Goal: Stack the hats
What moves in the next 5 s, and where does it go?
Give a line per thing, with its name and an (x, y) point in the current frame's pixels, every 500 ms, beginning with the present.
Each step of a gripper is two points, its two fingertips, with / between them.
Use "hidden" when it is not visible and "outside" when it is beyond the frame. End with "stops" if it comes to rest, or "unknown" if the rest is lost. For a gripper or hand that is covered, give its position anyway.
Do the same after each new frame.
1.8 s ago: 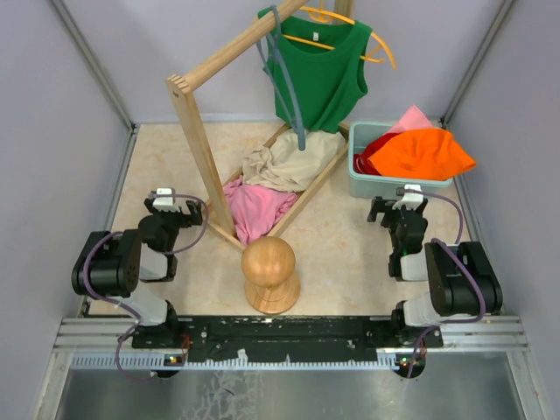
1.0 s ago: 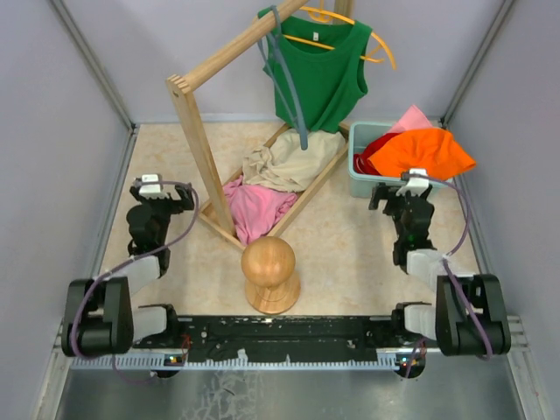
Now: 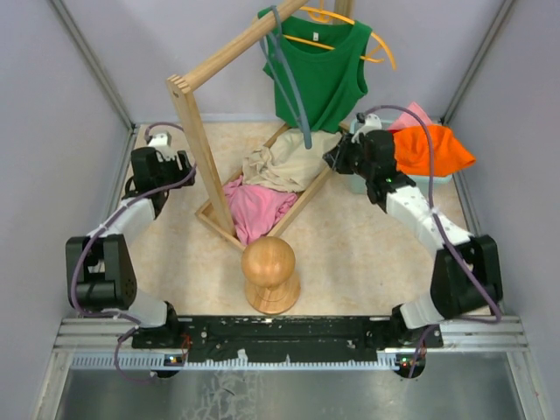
wooden clothes rack: (241, 131) (241, 131) (239, 132) (237, 132) (217, 141) (199, 149) (195, 150) (171, 149) (149, 148) (139, 147) (128, 145)
green tank top: (318, 72) (318, 72) (316, 71) (312, 70) (255, 74) (201, 77) (195, 77) (191, 75) stops
beige garment: (292, 161) (292, 161) (289, 161) (284, 162) (253, 163) (223, 165) (220, 166) (209, 167) (199, 167) stops
pink garment: (256, 208) (256, 208) (255, 209) (253, 210) (240, 218) (228, 226) (226, 227) (203, 227) (183, 227) (180, 227) (177, 227)
wooden hat stand: (270, 275) (270, 275) (270, 275) (270, 275) (276, 278) (281, 282) stops
robot's left gripper: (176, 173)/(194, 171) (178, 167)/(197, 165) (189, 174)/(207, 172) (200, 190)/(216, 188) (189, 214)/(206, 210) (168, 191)/(188, 182) (118, 135)/(142, 125) (79, 62)/(110, 69) (120, 60)/(140, 88) (208, 90)/(214, 108) (290, 93)/(305, 99)
robot's right gripper: (325, 155)/(329, 155) (332, 155)/(332, 155) (338, 167)/(338, 167) (335, 172)/(335, 172) (299, 179)/(299, 179) (263, 196)/(263, 196) (266, 220)/(266, 220) (257, 225)/(257, 225) (218, 218)/(218, 218) (266, 202)/(266, 202) (306, 199)/(306, 199)

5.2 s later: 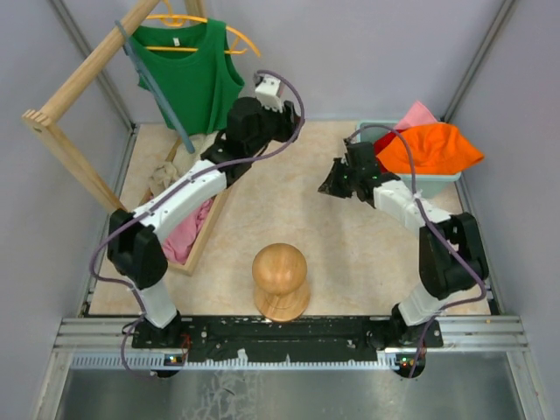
wooden clothes rack: (123, 144) (123, 144) (123, 144) (119, 145) (109, 147) (93, 151) (93, 151) (93, 152) (93, 152) (93, 152) (80, 154)
green tank top: (187, 73) (187, 73) (187, 73) (181, 74) (160, 77) (127, 81) stops
beige garment: (194, 166) (194, 166) (194, 166) (190, 167) (177, 169) (158, 171) (157, 171) stops
pink garment: (175, 228) (175, 228) (175, 228) (172, 228) (166, 229) (158, 230) (157, 230) (157, 230) (157, 230) (157, 230) (146, 233)
robot's left gripper: (288, 116)/(302, 119) (283, 126)/(283, 126) (255, 135)/(255, 135) (258, 148)/(258, 148) (223, 145)/(223, 145) (217, 158)/(217, 158) (224, 189)/(224, 189) (217, 127)/(223, 126) (216, 110)/(225, 110) (215, 122)/(225, 121) (216, 137)/(225, 136)
robot's right gripper: (320, 189)/(320, 189) (338, 190)/(338, 190) (339, 190)/(339, 190) (338, 192)/(338, 192) (338, 193)/(338, 193) (331, 196)/(331, 196) (312, 199)/(312, 199) (263, 223)/(263, 223) (218, 243)/(218, 243) (199, 247)/(199, 247) (182, 246)/(182, 246)

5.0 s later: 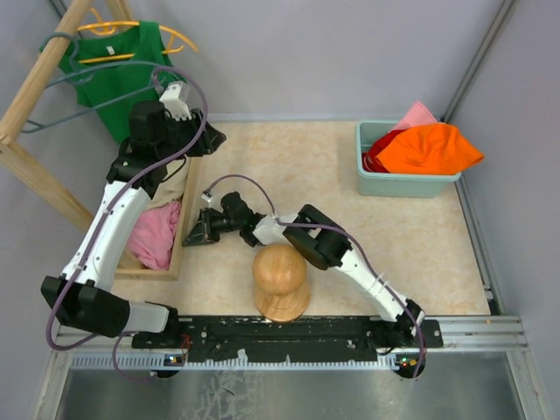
pink garment: (146, 233) (146, 233) (146, 233) (142, 233) (134, 233) stops
wooden hat stand: (281, 282) (281, 282) (281, 282) (281, 282) (281, 282) (281, 282) (281, 282) (281, 282) (284, 281) (283, 264) (283, 218)
robot's left gripper: (216, 137)/(225, 136) (214, 173)/(221, 172) (216, 185)/(216, 185) (192, 189)/(192, 189) (195, 186)/(198, 185) (229, 221)/(237, 218) (249, 268)/(258, 264) (247, 294)/(255, 288) (259, 295)/(266, 290) (263, 265)/(271, 260) (260, 220)/(268, 214)
robot's right gripper: (182, 246)/(182, 246) (212, 244)/(212, 244) (275, 205)/(275, 205) (312, 206)/(312, 206) (319, 237)/(324, 237) (320, 286)/(329, 287) (311, 301)/(319, 303) (309, 302)/(316, 305) (304, 305)/(310, 308) (295, 299)/(300, 301) (293, 244)/(297, 247)

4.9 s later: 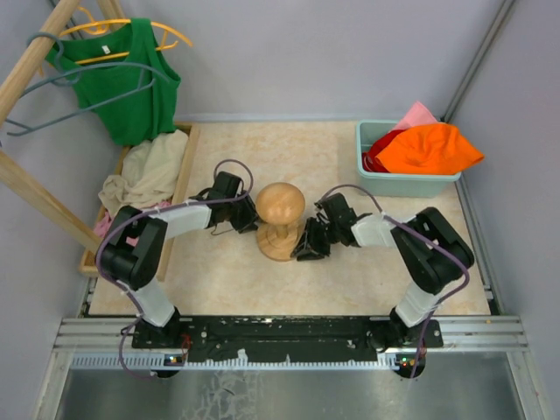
wooden hat stand: (281, 221) (288, 206) stops
orange bucket hat: (430, 150) (430, 150) (430, 150) (430, 150) (429, 151) (428, 151) (417, 139) (347, 125) (300, 139) (287, 157) (291, 190)
robot's left gripper: (260, 228)/(268, 222) (264, 218)/(272, 212) (249, 180)/(258, 175) (248, 153)/(258, 149) (238, 159)/(247, 154) (236, 163)/(245, 157) (236, 161)/(245, 156) (234, 160)/(243, 155) (228, 161)/(237, 155) (226, 165)/(236, 160) (227, 169)/(236, 163)
robot's right gripper: (292, 254)/(297, 257) (307, 229)/(313, 231) (357, 154)/(382, 165) (401, 113)/(428, 124) (417, 125)/(438, 132) (423, 136)/(425, 137) (425, 122)/(425, 122) (362, 89)/(362, 89) (295, 108)/(295, 108) (289, 125)/(289, 125) (291, 178)/(291, 178)

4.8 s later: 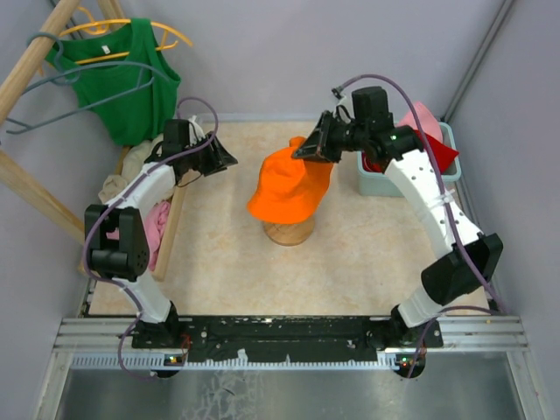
orange bucket hat: (291, 183) (292, 202) (292, 207) (292, 207) (291, 207) (290, 208) (286, 207) stops
robot's left gripper: (227, 167)/(236, 161) (231, 185)/(239, 179) (236, 191)/(243, 185) (237, 182)/(244, 175) (237, 182)/(245, 176) (238, 183)/(245, 177) (238, 183)/(245, 177) (238, 186)/(245, 179) (239, 186)/(246, 180) (235, 186)/(242, 179) (230, 187)/(237, 179)
robot's right gripper: (293, 156)/(293, 156) (288, 181)/(302, 186) (339, 194)/(346, 198) (334, 202)/(339, 207) (330, 193)/(333, 199) (320, 197)/(321, 200) (322, 209)/(323, 210) (326, 199)/(333, 207) (359, 148)/(381, 157) (391, 152)/(408, 158) (398, 124)/(414, 130)

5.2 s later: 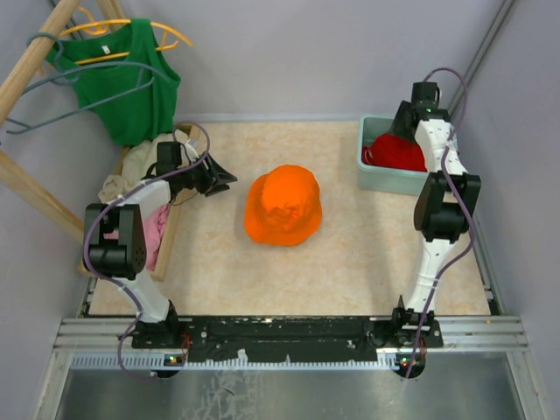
red bucket hat: (409, 152) (391, 130) (374, 107) (354, 89) (319, 96) (305, 96) (305, 94) (306, 100) (309, 103) (308, 112) (294, 121)
robot's left gripper: (229, 186)/(236, 179) (228, 186)/(235, 178) (227, 185)/(234, 177) (228, 183)/(234, 176) (219, 141)/(224, 133) (264, 129)/(256, 114) (277, 129)/(265, 111) (283, 122)/(270, 104) (284, 128)/(273, 112) (279, 120)/(278, 120) (260, 100)/(260, 100)
robot's right gripper: (394, 136)/(410, 141) (391, 142)/(399, 144) (397, 137)/(397, 137) (359, 66)/(359, 66) (321, 77)/(321, 77) (306, 81)/(306, 81) (310, 69)/(310, 69) (308, 82)/(308, 82) (311, 81)/(311, 82) (311, 91)/(311, 91) (307, 102)/(307, 102)

